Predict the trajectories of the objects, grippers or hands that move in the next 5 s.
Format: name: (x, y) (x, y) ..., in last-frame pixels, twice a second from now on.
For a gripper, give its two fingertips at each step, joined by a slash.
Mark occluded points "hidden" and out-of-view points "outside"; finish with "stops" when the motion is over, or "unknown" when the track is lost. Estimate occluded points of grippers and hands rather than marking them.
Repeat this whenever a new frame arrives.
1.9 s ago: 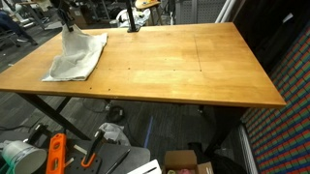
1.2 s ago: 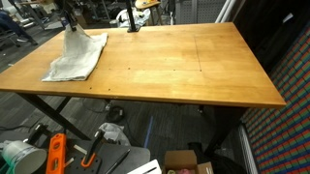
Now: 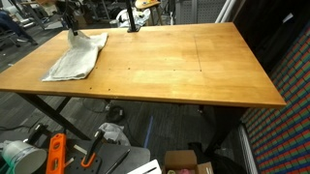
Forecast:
gripper: (76, 35)/(72, 31) (79, 22)/(67, 14) (87, 25)/(79, 20) (89, 33)/(85, 32) (95, 35)/(91, 33) (102, 39)/(98, 37) (105, 39)/(102, 37) (112, 38)/(109, 35) (116, 38)/(114, 35) (119, 37)/(118, 33) (118, 24)/(113, 21)

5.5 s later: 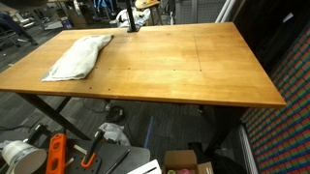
gripper: (114, 20)/(103, 18) (110, 21)/(96, 20) (119, 26)/(104, 24) (126, 31)/(111, 26) (127, 32)/(110, 30) (106, 42)/(87, 40) (91, 48)/(71, 47) (96, 52)/(76, 51) (88, 58)/(68, 61) (74, 63)/(52, 66) (65, 66)/(43, 69)

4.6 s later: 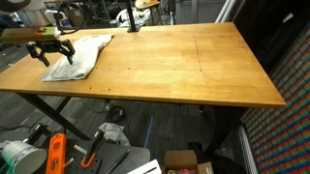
gripper: (71, 63)/(50, 66) (63, 67)/(42, 70) (58, 71)/(45, 73) (54, 76)/(53, 76) (51, 76)/(49, 76) (42, 72)/(40, 72) (41, 70)/(32, 72) (46, 49)/(24, 52) (60, 28)/(41, 33) (76, 23)/(60, 30) (88, 29)/(73, 35)

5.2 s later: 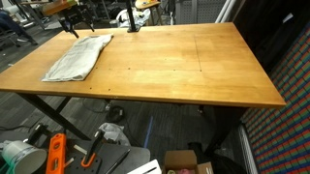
gripper: (93, 31)/(79, 37) (101, 36)/(87, 42) (98, 40)/(83, 44) (101, 42)/(86, 45) (103, 40)/(89, 43) (107, 38)/(93, 40) (111, 37)/(98, 39) (114, 36)/(102, 38) (119, 34)/(106, 37) (120, 29)/(105, 32) (108, 33)/(90, 37)

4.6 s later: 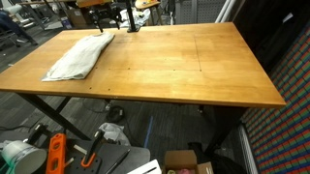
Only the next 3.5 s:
gripper: (119, 29)/(103, 32) (105, 34)/(87, 38) (89, 46)/(70, 51) (68, 50)/(48, 56) (59, 38)/(40, 43) (56, 33)/(38, 38) stops

